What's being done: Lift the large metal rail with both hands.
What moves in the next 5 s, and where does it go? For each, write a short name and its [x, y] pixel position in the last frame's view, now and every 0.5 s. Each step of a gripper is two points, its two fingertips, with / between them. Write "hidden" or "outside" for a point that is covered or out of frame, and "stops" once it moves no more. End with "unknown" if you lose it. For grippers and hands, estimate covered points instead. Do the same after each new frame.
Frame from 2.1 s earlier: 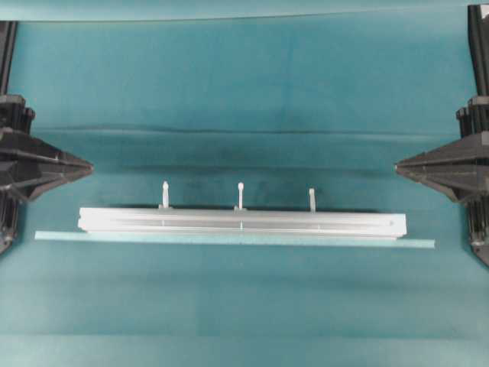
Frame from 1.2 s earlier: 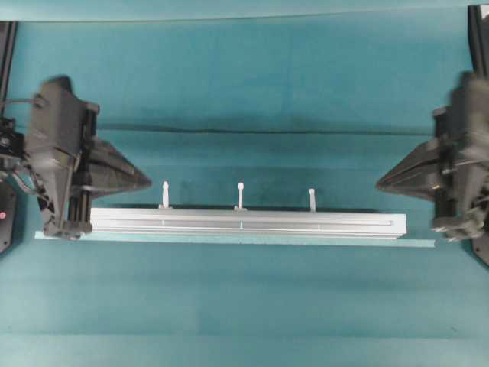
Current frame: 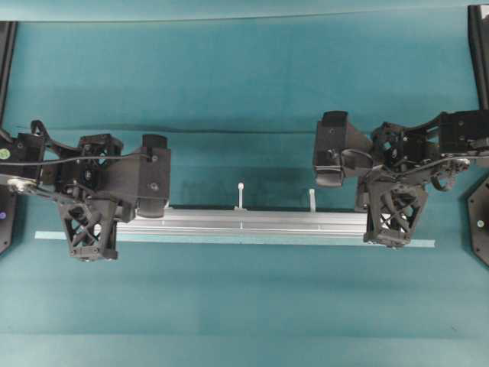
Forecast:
large silver metal rail: [242, 222] [242, 222] [242, 222] [242, 222] [242, 222] [242, 222] [240, 222] [237, 220] [233, 207] [236, 198] [246, 182]
left gripper: [134, 212]/[134, 205] [133, 234]/[133, 183] [137, 242]/[137, 183] [145, 244]/[145, 189] [147, 242]/[147, 191] [154, 238]/[154, 200] [153, 233]/[153, 208] [147, 230]/[147, 204] [133, 218]/[132, 188] [126, 208]/[124, 175] [128, 196]/[123, 158]
right gripper: [355, 206]/[355, 200] [351, 231]/[353, 179] [344, 241]/[346, 183] [333, 246]/[335, 191] [331, 248]/[332, 196] [331, 245]/[332, 204] [329, 238]/[331, 211] [330, 235]/[332, 208] [339, 224]/[341, 193] [352, 216]/[354, 182] [375, 200]/[377, 163]

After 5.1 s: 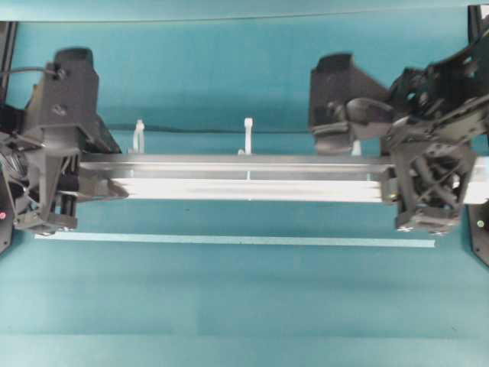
large silver metal rail: [248, 178] [254, 165] [260, 151] [260, 151] [259, 150] [258, 158] [259, 180] [257, 198] [250, 210] [244, 219] [242, 223]
left gripper: [128, 193]/[123, 154] [127, 178]/[122, 136] [126, 162]/[120, 117] [127, 162]/[121, 117] [125, 161]/[119, 115] [133, 169]/[128, 126] [151, 190]/[148, 156] [162, 207]/[161, 179] [162, 218]/[163, 193] [159, 228]/[160, 203] [160, 233]/[161, 209]
right gripper: [380, 196]/[382, 158] [385, 190]/[388, 148] [388, 183]/[392, 138] [388, 184]/[391, 138] [387, 182]/[391, 136] [384, 186]/[387, 144] [366, 200]/[368, 166] [349, 214]/[351, 186] [336, 225]/[338, 199] [327, 233]/[329, 208] [323, 237]/[325, 213]

